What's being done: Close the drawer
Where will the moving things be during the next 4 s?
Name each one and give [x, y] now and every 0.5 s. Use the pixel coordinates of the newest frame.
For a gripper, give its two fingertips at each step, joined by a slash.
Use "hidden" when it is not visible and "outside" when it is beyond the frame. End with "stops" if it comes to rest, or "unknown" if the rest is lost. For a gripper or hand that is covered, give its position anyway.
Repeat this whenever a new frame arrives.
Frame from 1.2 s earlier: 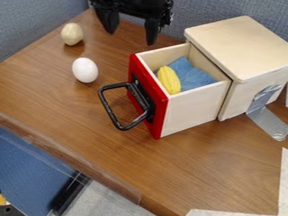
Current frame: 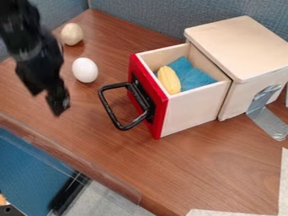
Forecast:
wooden drawer with red front: [175, 90] [175, 90] [175, 90] [182, 88] [193, 85] [209, 80] [220, 77] [228, 74] [233, 73]
yellow toy corn: [169, 80] [169, 80] [169, 80] [177, 78] [188, 75] [204, 71] [212, 69] hidden hidden
blue cloth: [188, 77] [188, 77] [188, 77] [195, 75] [205, 72] [217, 69] hidden hidden hidden
black robot gripper: [34, 95]/[57, 115] [44, 103]/[66, 123] [59, 110]/[82, 131] [73, 109]/[97, 127] [88, 103]/[111, 120] [102, 94]/[126, 110] [113, 92]/[137, 108] [120, 92]/[144, 108] [124, 92]/[148, 108]

